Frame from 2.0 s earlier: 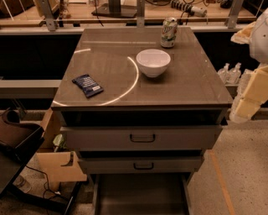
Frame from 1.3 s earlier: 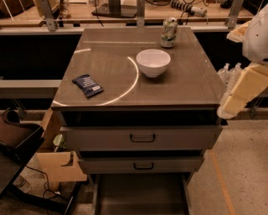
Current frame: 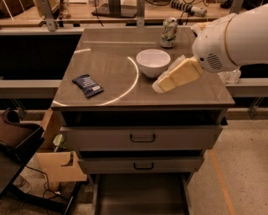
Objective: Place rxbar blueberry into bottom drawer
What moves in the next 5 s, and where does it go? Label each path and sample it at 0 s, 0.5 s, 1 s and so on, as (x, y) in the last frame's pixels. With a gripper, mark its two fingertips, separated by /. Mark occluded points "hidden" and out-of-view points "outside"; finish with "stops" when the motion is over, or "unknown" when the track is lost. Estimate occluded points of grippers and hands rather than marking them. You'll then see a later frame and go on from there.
robot gripper with yellow fingers: (155, 89)/(191, 27) (151, 92)/(188, 32) (134, 101)/(173, 45) (119, 106)/(158, 56) (109, 104)/(149, 63) (99, 105)/(137, 67) (88, 105)/(125, 68) (85, 105)/(122, 67) (77, 102)/(113, 65) (74, 101)/(110, 65) (73, 100)/(109, 67)

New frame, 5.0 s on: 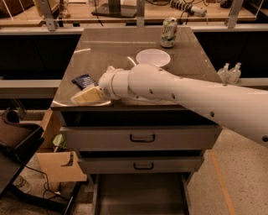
blue RXBAR snack bar: (88, 86) (88, 86) (88, 86) (88, 84) (89, 81) (89, 80) (89, 79) (93, 72) (99, 71) (115, 83) (131, 94)
robot gripper with yellow fingers: (73, 100)/(109, 67) (73, 100)/(111, 69) (74, 100)/(112, 71) (78, 93)/(107, 73) (85, 84)/(98, 76) (86, 84)/(98, 75) (86, 81)/(98, 73) (91, 75)/(102, 66) (98, 73)/(110, 63) (115, 85)/(125, 74) (132, 98)/(141, 85)

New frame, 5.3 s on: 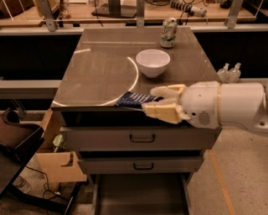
blue RXBAR snack bar: (141, 102) (154, 116) (167, 130) (182, 145) (200, 163) (207, 185) (208, 197) (204, 201) (186, 201) (168, 201) (155, 201)
robot gripper with yellow fingers: (143, 106)/(151, 92) (157, 122)/(165, 107) (171, 137)/(179, 123) (186, 153)/(194, 138) (203, 170)/(209, 154) (210, 191)/(214, 175) (211, 203)/(214, 186) (206, 206)/(209, 190) (187, 205)/(191, 190) (169, 205)/(173, 191) (157, 205)/(160, 191)

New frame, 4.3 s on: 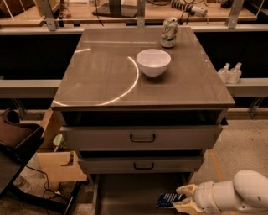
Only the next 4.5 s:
blue RXBAR snack bar: (172, 201) (160, 201) (147, 202) (143, 202) (137, 203) (132, 204) (130, 204) (128, 203) (127, 202) (126, 201)
robot gripper with yellow fingers: (173, 205)/(177, 191) (161, 205)/(164, 191) (148, 205)/(152, 192) (145, 205)/(148, 193) (139, 206)/(142, 194) (133, 207)/(137, 197) (131, 207)/(135, 197) (129, 206)/(133, 196) (128, 205)/(132, 195) (127, 204)/(130, 194)

